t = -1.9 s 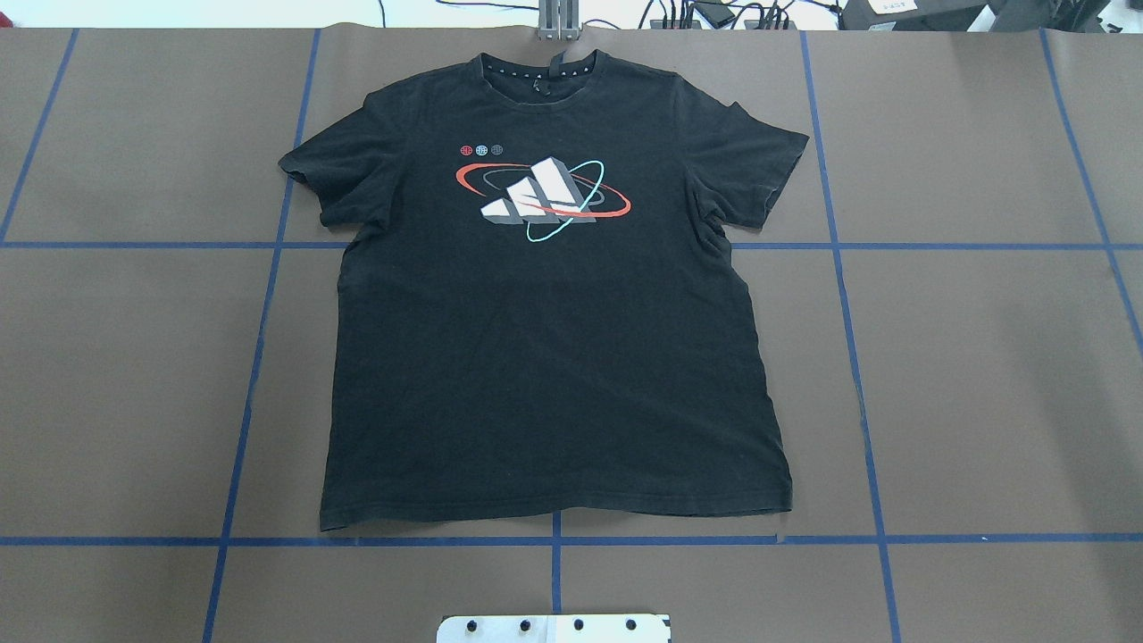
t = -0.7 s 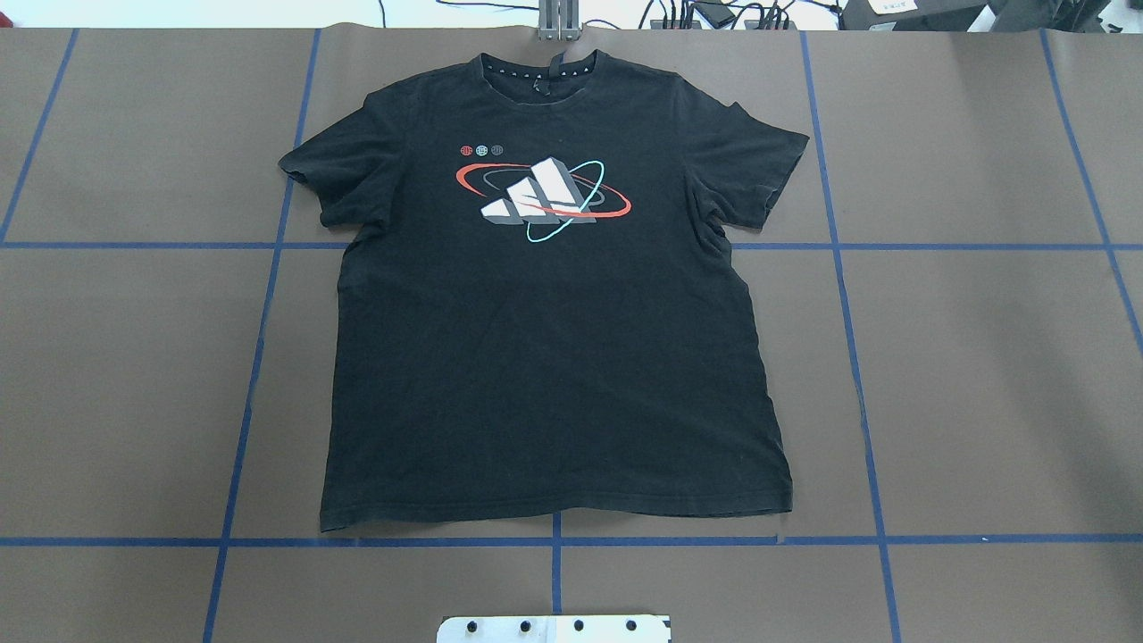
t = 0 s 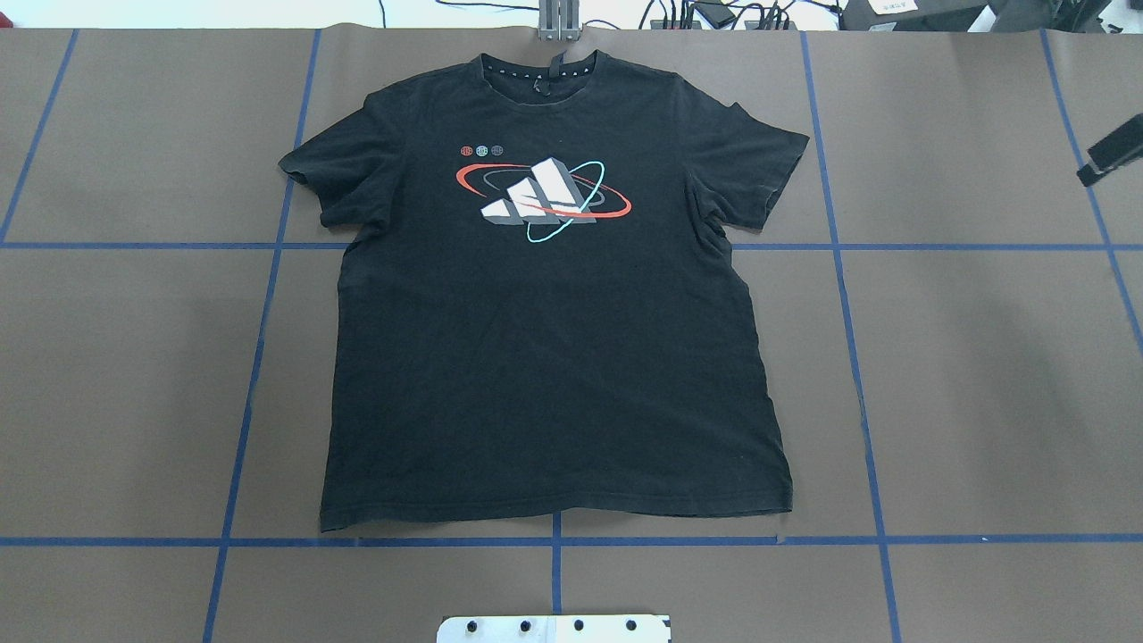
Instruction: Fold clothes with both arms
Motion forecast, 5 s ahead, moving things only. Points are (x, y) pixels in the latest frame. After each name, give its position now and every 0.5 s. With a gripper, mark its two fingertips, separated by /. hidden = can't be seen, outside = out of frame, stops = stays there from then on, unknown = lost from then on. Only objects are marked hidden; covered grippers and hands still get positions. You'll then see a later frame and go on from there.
robot's left gripper: outside outside/(56, 89) (96, 118)/(150, 136) (106, 123)/(159, 142) stops
robot's right gripper: (1085, 181)/outside (942, 135)/(1005, 124) (833, 148)/(887, 145) (792, 132)/(844, 129) (784, 140)/(828, 138) (785, 146)/(813, 145) (796, 143)/(803, 143) (791, 120)/(792, 120) (736, 111)/(736, 111) (647, 127)/(648, 127) (610, 135)/(611, 135)

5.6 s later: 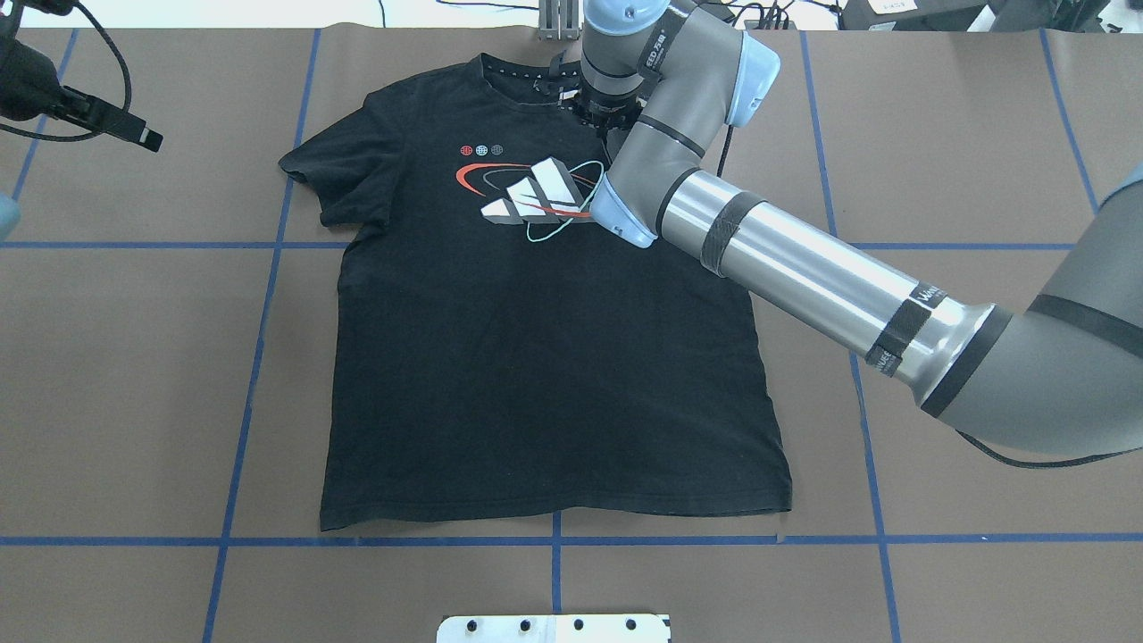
robot's left gripper: (105, 126)/(158, 144) (110, 127)/(164, 145) (172, 140)/(228, 147) (227, 160)/(283, 156) (248, 161)/(297, 153) (266, 161)/(301, 154) (277, 163)/(309, 157) (279, 161)/(304, 156) (277, 161)/(302, 157) (278, 160)/(301, 157) (288, 161)/(292, 161)
robot's right gripper: (602, 132)/(602, 133) (594, 131)/(612, 134) (598, 107)/(659, 110) (676, 108)/(740, 104) (800, 124)/(862, 113) (815, 127)/(877, 116) stops

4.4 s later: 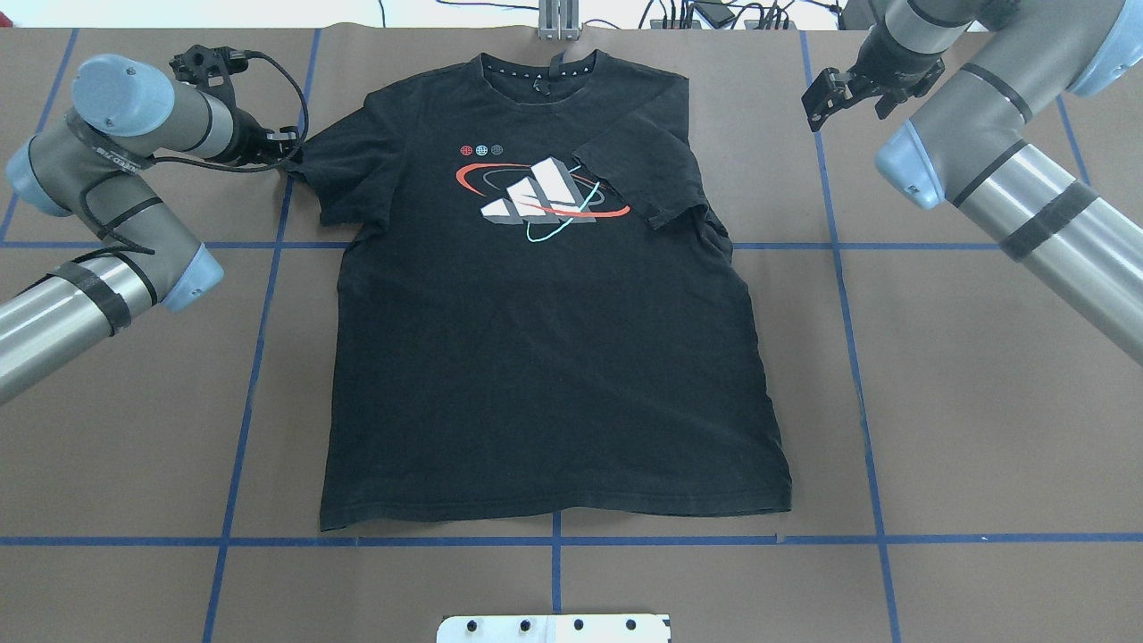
robot's left gripper: (277, 160)/(301, 157) (285, 161)/(295, 160) (291, 157)/(291, 157) (314, 135)/(314, 135) (403, 109)/(404, 109) (472, 131)/(472, 131) (478, 130)/(483, 127) (431, 153)/(485, 139) (366, 226)/(424, 219) (331, 332)/(388, 330) (301, 435)/(361, 437)
robot's right gripper: (814, 127)/(875, 115) (814, 127)/(875, 115) (813, 127)/(875, 115) (812, 125)/(873, 114) (811, 124)/(873, 113) (813, 126)/(875, 114) (812, 126)/(873, 115) (788, 132)/(852, 127) (769, 234)/(835, 233) (791, 365)/(862, 363) (812, 465)/(887, 462)

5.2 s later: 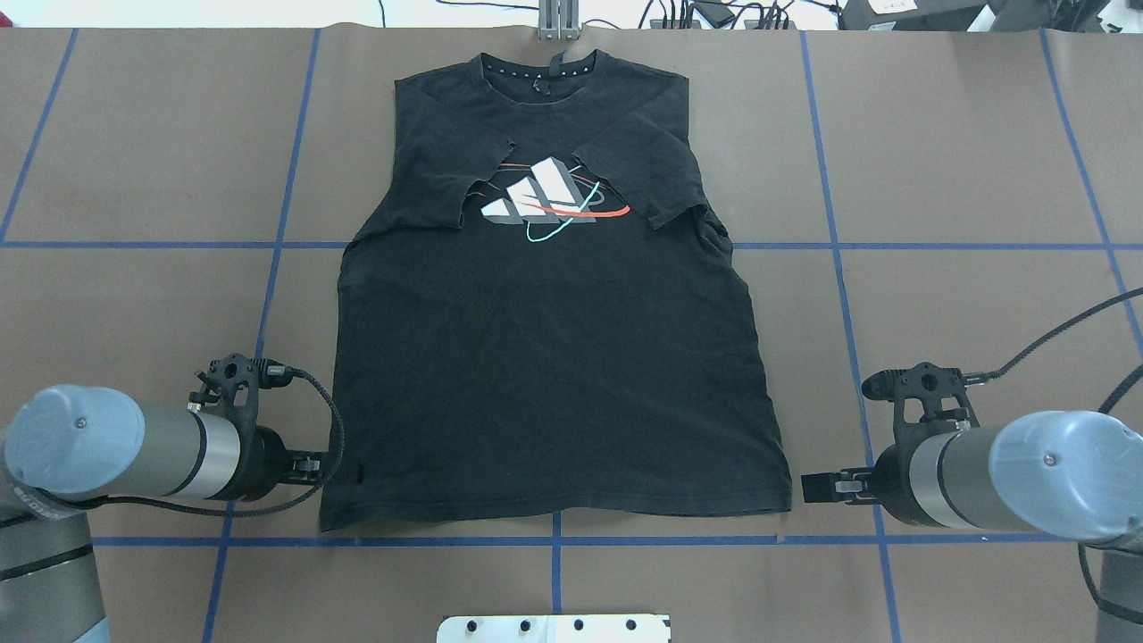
robot's left gripper: (300, 471)/(361, 473) (307, 503)/(365, 505) (319, 511)/(358, 512) (322, 516)/(354, 517) (339, 520)/(340, 520) (340, 518)/(341, 518) (343, 518)/(344, 518) stops
robot's right gripper: (814, 487)/(889, 483) (825, 498)/(899, 494) (825, 498)/(898, 494) (825, 498)/(898, 494) (824, 498)/(898, 494) (824, 499)/(897, 495) (823, 504)/(896, 500) (798, 517)/(868, 512) (753, 511)/(815, 510) (763, 504)/(807, 503) (779, 503)/(791, 503)

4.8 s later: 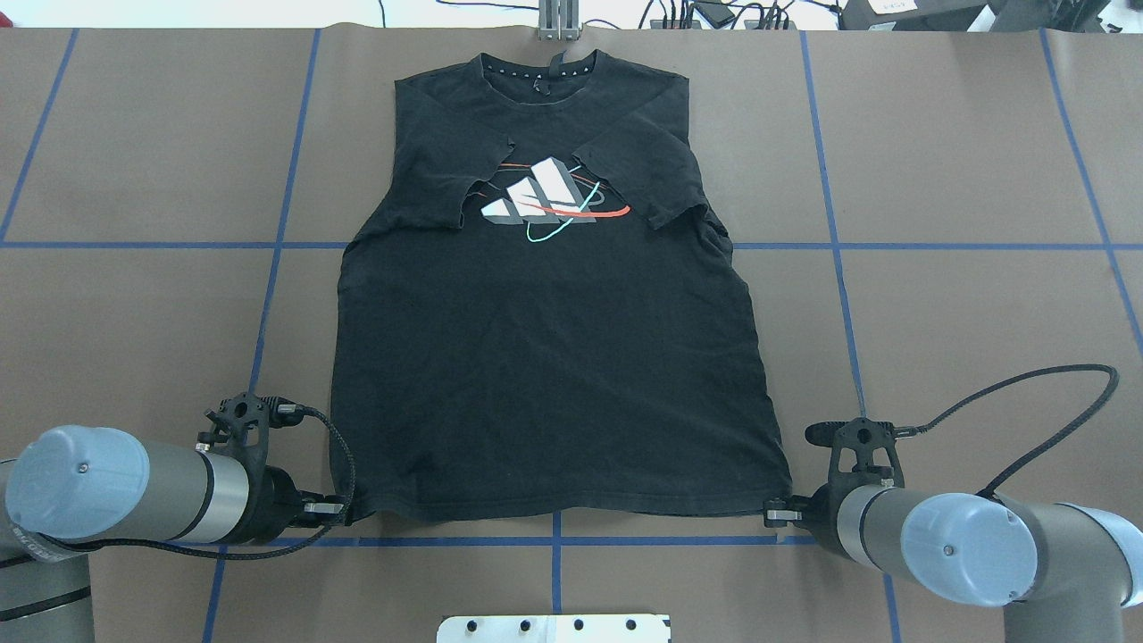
black printed t-shirt: (548, 307) (551, 338) (553, 370) (555, 401) (555, 370) (555, 338) (555, 316) (555, 297) (555, 279) (555, 264) (555, 257)
robot's left gripper: (349, 514)/(350, 514) (349, 515)/(350, 515) (348, 538)/(348, 538) (321, 608)/(322, 608) (313, 541)/(314, 541) (338, 369)/(339, 369) (341, 251)/(342, 251) (353, 209)/(353, 209) (363, 180)/(364, 179) (362, 149)/(363, 149) (365, 141)/(366, 141)
robot's right gripper: (773, 503)/(797, 503) (783, 504)/(784, 504) (786, 540)/(788, 540) (802, 626)/(805, 626) (807, 620)/(810, 620) (780, 475)/(782, 476) (785, 372)/(788, 373) (780, 280)/(782, 280) (750, 183)/(752, 184) (743, 130)/(745, 131) (749, 119)/(751, 120)

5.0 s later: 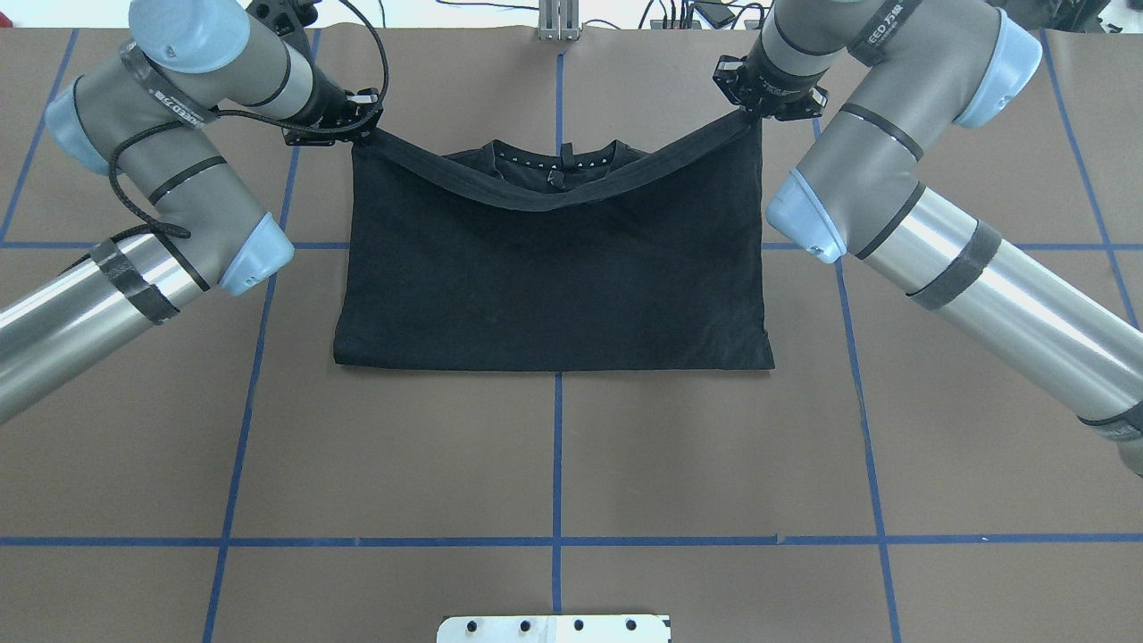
robot's left gripper: (365, 140)/(366, 140) (356, 159)/(357, 159) (360, 168)/(361, 168) (361, 165)/(363, 165) (301, 191)/(343, 196) (276, 227)/(332, 233) (311, 312)/(363, 312) (334, 344)/(379, 344) (349, 352)/(377, 352) (365, 352)/(366, 352) (339, 341)/(341, 341)
robot's right gripper: (749, 118)/(751, 119) (750, 137)/(752, 138) (746, 155)/(748, 156) (738, 149)/(762, 154) (741, 136)/(805, 147) (748, 146)/(814, 157) (748, 154)/(814, 164) (748, 155)/(814, 165) (748, 155)/(814, 165) (747, 156)/(813, 166) (735, 163)/(801, 173)

